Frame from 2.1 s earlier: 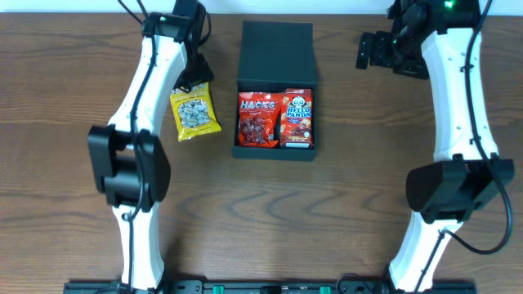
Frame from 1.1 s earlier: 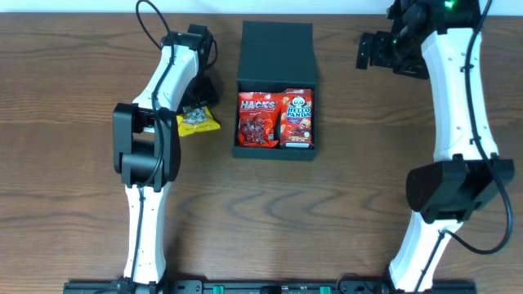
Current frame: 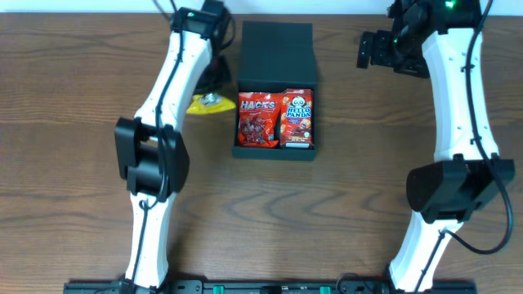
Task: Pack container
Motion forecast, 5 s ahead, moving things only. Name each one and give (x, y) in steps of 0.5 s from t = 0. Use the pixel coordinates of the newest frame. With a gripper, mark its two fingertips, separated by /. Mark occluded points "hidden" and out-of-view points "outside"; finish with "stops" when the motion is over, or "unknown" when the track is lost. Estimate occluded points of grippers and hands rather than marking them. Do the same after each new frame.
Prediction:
yellow candy bag: (209, 91) (247, 101) (262, 116) (263, 115) (264, 114) (264, 114) (263, 116) stops
robot's left gripper: (208, 91)/(211, 90) (262, 98)/(265, 98) (261, 117)/(269, 117) (244, 118)/(282, 117) (145, 68)/(187, 49) (67, 84)/(106, 56) (64, 87)/(103, 60) stops
robot's right gripper: (360, 63)/(403, 70) (381, 65)/(424, 76) (384, 66)/(427, 77) (389, 66)/(422, 75) (366, 66)/(366, 66) (280, 91)/(280, 91) (258, 123)/(258, 123) (251, 130)/(251, 130) (249, 129)/(249, 129) (254, 123)/(254, 123) (269, 105)/(269, 105)

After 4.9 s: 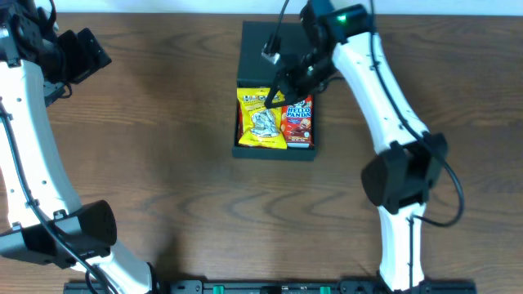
robot's right gripper: (267, 105)/(267, 105) (270, 136)/(270, 136) (266, 139)/(266, 139) (265, 134)/(265, 134) (257, 124)/(257, 124) (256, 124)/(256, 124) (254, 125)/(254, 125) (255, 134)/(255, 134) (259, 119)/(259, 119) (277, 99)/(277, 99) (274, 109)/(274, 109)

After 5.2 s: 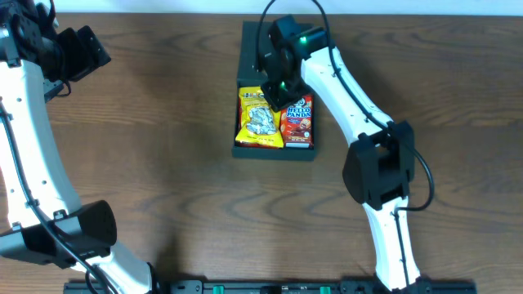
dark green box with hinged lid: (276, 91) (276, 91) (276, 91) (276, 91) (276, 91) (276, 91) (276, 90) (277, 87) (278, 83) (279, 78) (279, 84)
robot's left gripper: (62, 82)/(102, 57) (129, 48)/(161, 34) (210, 45)/(211, 44) (213, 46)/(213, 46) (226, 63)/(227, 63) (235, 65)/(236, 64) (241, 65)/(241, 64) (243, 54)/(243, 54) (245, 46)/(246, 46) (253, 46)/(253, 46) (259, 49)/(259, 48)
robot's right gripper: (274, 106)/(274, 106) (325, 54)/(325, 54) (341, 47)/(341, 47) (336, 52)/(336, 52) (320, 64)/(320, 64) (315, 67)/(315, 67) (311, 67)/(311, 67) (312, 61)/(312, 61) (310, 57)/(310, 57) (308, 54)/(308, 54) (308, 52)/(308, 52)

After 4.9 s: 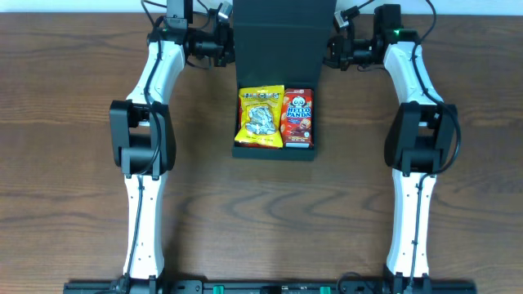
dark green box with hinged lid: (279, 77) (278, 104) (275, 121) (275, 124) (275, 124) (275, 124) (275, 124) (275, 125) (275, 126) (275, 125) (275, 121)
robot's left gripper: (258, 48)/(258, 48) (259, 49)/(259, 49) (259, 50)/(259, 50) (258, 50)/(258, 50) (256, 56)/(256, 56) (281, 91)/(281, 91) (279, 114)/(279, 115) (276, 125)/(276, 125) (276, 135)/(277, 136) stops
robot's right gripper: (308, 52)/(308, 52) (308, 53)/(308, 53) (307, 55)/(307, 55) (305, 63)/(305, 63) (328, 56)/(328, 56) (354, 78)/(354, 78) (360, 108)/(360, 108) (316, 177)/(316, 177) (288, 186)/(288, 186) (291, 173)/(291, 173) (283, 163)/(283, 163)

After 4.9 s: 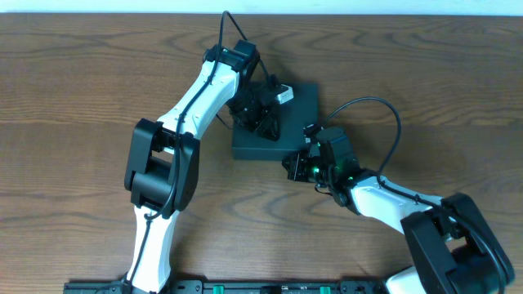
robot's left gripper: (277, 138)/(278, 139) (275, 138)/(275, 138) (187, 56)/(188, 57) (129, 56)/(167, 60) (124, 59)/(169, 64) (104, 79)/(154, 83) (53, 170)/(114, 163) (102, 190)/(148, 184) (121, 195)/(161, 188) (127, 193)/(167, 188) (134, 191)/(174, 189)
robot's right gripper: (284, 164)/(284, 164) (276, 165)/(276, 165) (337, 106)/(337, 106) (357, 95)/(387, 98) (351, 117)/(387, 123) stops

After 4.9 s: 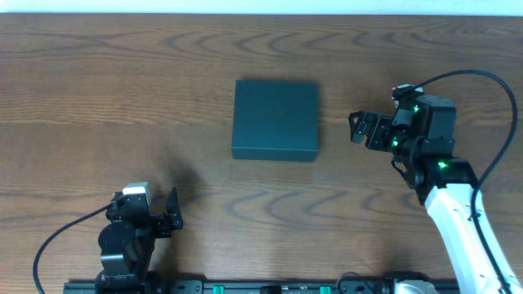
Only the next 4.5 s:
robot's right gripper: (351, 116)/(388, 122) (351, 119)/(387, 126) (371, 138)/(415, 138) (389, 178)/(443, 173) (373, 186)/(421, 182) (364, 195)/(407, 191) stops

